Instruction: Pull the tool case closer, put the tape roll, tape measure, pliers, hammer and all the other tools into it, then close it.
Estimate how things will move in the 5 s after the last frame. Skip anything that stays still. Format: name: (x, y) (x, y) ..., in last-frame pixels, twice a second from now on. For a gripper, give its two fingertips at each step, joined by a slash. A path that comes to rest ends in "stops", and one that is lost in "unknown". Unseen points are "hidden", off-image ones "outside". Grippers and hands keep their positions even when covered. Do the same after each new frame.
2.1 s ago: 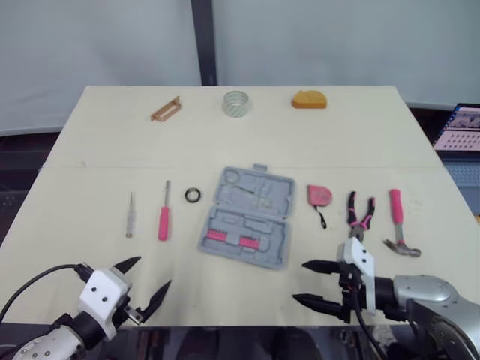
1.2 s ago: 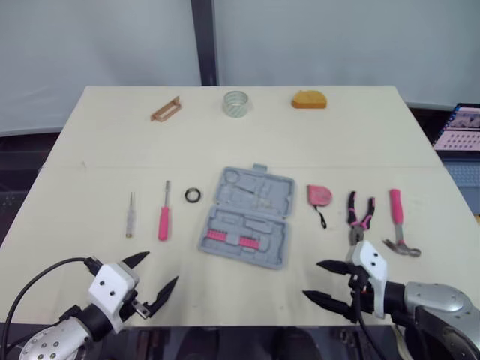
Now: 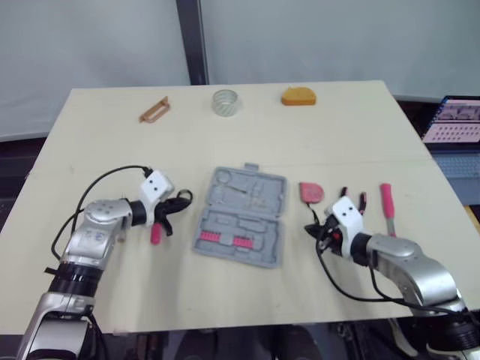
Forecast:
gray tool case: (240, 216) (236, 216) (237, 216) (241, 223) (245, 239) (244, 259) (245, 274) (246, 278) (246, 282) stops
left gripper: (190, 200)/(191, 202) (202, 203)/(203, 205) (202, 206)/(203, 208) (205, 214)/(206, 216) (207, 232)/(208, 234) (204, 255)/(205, 256) (205, 267)/(205, 268) (204, 271)/(205, 273) (204, 275)/(205, 277) (197, 271)/(197, 272) (171, 256)/(172, 259)
right gripper: (305, 227)/(305, 229) (295, 219)/(295, 221) (285, 219)/(285, 220) (281, 223)/(281, 225) (279, 233)/(279, 235) (279, 252)/(279, 254) (282, 265)/(282, 266) (282, 268)/(282, 270) (283, 272)/(283, 273) (289, 271)/(289, 273) (318, 266)/(318, 270)

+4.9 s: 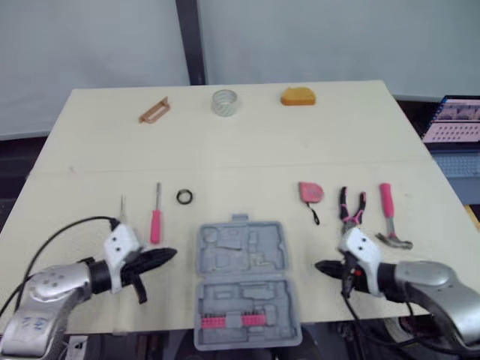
left gripper: (176, 250)/(177, 252) (149, 281)/(151, 286) (150, 252)/(155, 264) (152, 224)/(159, 243) (154, 196)/(163, 222) (163, 196)/(171, 222) (173, 196)/(179, 221) (181, 197)/(186, 221) (181, 198)/(187, 222) (182, 199)/(187, 221) (184, 202)/(186, 217)
right gripper: (315, 264)/(315, 266) (331, 276)/(328, 283) (328, 265)/(322, 282) (324, 253)/(316, 281) (321, 241)/(311, 280) (325, 243)/(315, 281) (329, 245)/(319, 283) (332, 245)/(321, 283) (331, 239)/(318, 276) (332, 236)/(316, 271) (332, 235)/(316, 268)

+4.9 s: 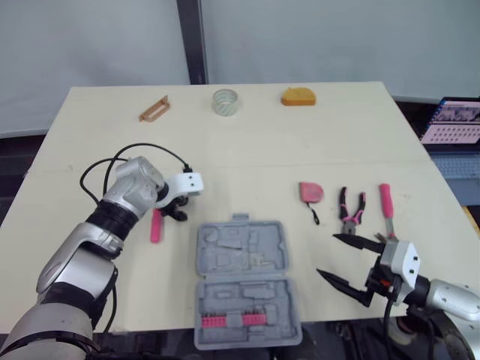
black tape roll: (181, 199) (179, 204) (179, 223) (195, 228) (206, 231) (209, 230) (211, 231) (211, 234) stops
left gripper: (184, 201)/(187, 218) (183, 204)/(184, 210) (180, 227)/(181, 232) (195, 232)/(197, 237) (206, 234)/(207, 240) (209, 232)/(210, 239) (211, 231)/(211, 242) (211, 232)/(209, 251) (210, 230)/(210, 244) (213, 231)/(214, 240) (219, 232)/(219, 241)
right gripper: (332, 236)/(316, 268) (332, 234)/(316, 267) (331, 240)/(317, 276) (322, 247)/(310, 285) (316, 249)/(305, 288) (315, 246)/(302, 284) (314, 244)/(301, 281) (315, 244)/(301, 281) (317, 245)/(304, 282) (320, 245)/(306, 282) (322, 245)/(307, 282)

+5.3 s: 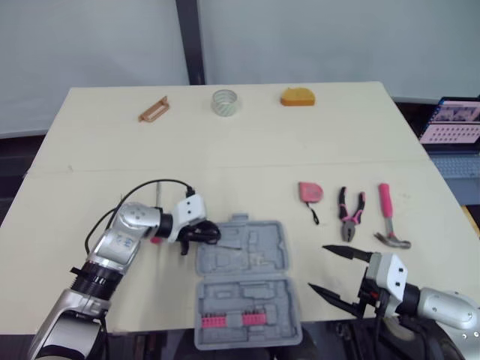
black tape roll: (211, 235) (211, 235) (209, 237) (214, 236) (214, 236) (212, 236) (209, 237) (207, 238) (203, 239) stops
pink tape measure: (311, 193) (311, 193) (308, 192) (313, 194) (314, 194) (311, 194) (308, 192) (306, 191) (301, 190) (297, 188) (299, 209)
left gripper: (218, 230)/(217, 238) (216, 231)/(217, 241) (202, 218)/(204, 228) (158, 267)/(170, 296) (152, 269)/(166, 303) (169, 255)/(181, 294) (190, 243)/(198, 286) (190, 238)/(199, 279) (186, 241)/(197, 282) (183, 242)/(194, 283) (182, 248)/(191, 290)
right gripper: (322, 247)/(307, 283) (322, 245)/(307, 282) (325, 243)/(310, 280) (321, 254)/(307, 287) (324, 253)/(308, 284) (334, 241)/(310, 265) (339, 222)/(307, 233) (327, 212)/(299, 216) (314, 203)/(293, 204) (307, 205)/(302, 205) (308, 230)/(303, 231)

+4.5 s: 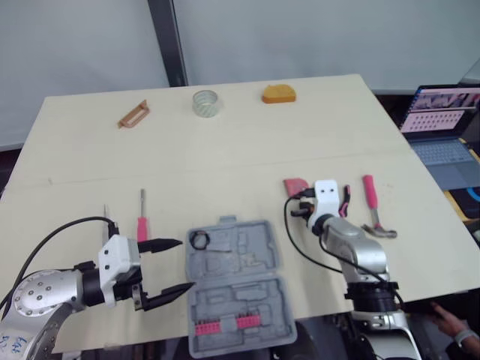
black tape roll: (199, 240) (203, 239) (204, 239) (205, 238) (205, 238) (204, 238) (205, 238) (207, 237) stops
pink tape measure: (297, 188) (299, 209) (302, 239) (305, 267) (306, 271) (306, 272) (307, 273) (309, 273) (310, 274) (311, 270) (313, 260)
left gripper: (183, 242)/(194, 283) (182, 248)/(191, 290) (183, 260)/(188, 304) (184, 271)/(186, 317) (186, 271)/(187, 320) (189, 269)/(192, 317) (194, 264)/(198, 311) (197, 261)/(203, 308) (198, 260)/(206, 307) (197, 258)/(206, 305) (193, 257)/(202, 302)
right gripper: (307, 205)/(302, 205) (308, 230)/(303, 231) (312, 264)/(306, 265) (315, 294)/(309, 295) (315, 298)/(309, 300) (323, 295)/(307, 299) (339, 276)/(314, 292) (332, 258)/(326, 290) (316, 256)/(320, 292) (310, 253)/(314, 287) (311, 244)/(315, 277)

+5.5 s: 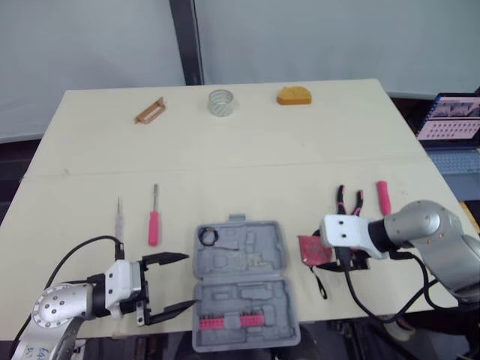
gray tool case: (244, 285) (242, 285) (236, 284) (232, 284) stops
black tape roll: (209, 236) (206, 237) (196, 239) (191, 240) stops
pink tape measure: (316, 250) (303, 258) (283, 234) (266, 226) (254, 227) (249, 227) (247, 229) stops
left gripper: (190, 256)/(198, 300) (185, 243)/(194, 284) (181, 244)/(191, 283) (173, 244)/(185, 281) (167, 244)/(180, 279) (164, 245)/(177, 280) (162, 246)/(176, 281) (161, 248)/(175, 283) (161, 248)/(175, 283) (164, 243)/(178, 279) (164, 242)/(178, 278)
right gripper: (312, 236)/(315, 266) (301, 244)/(304, 273) (280, 221)/(283, 248) (263, 214)/(267, 239) (251, 213)/(255, 238) (246, 213)/(251, 238) (245, 215)/(251, 239) (244, 215)/(251, 242) (244, 213)/(251, 244) (245, 212)/(249, 242) (240, 218)/(239, 236)

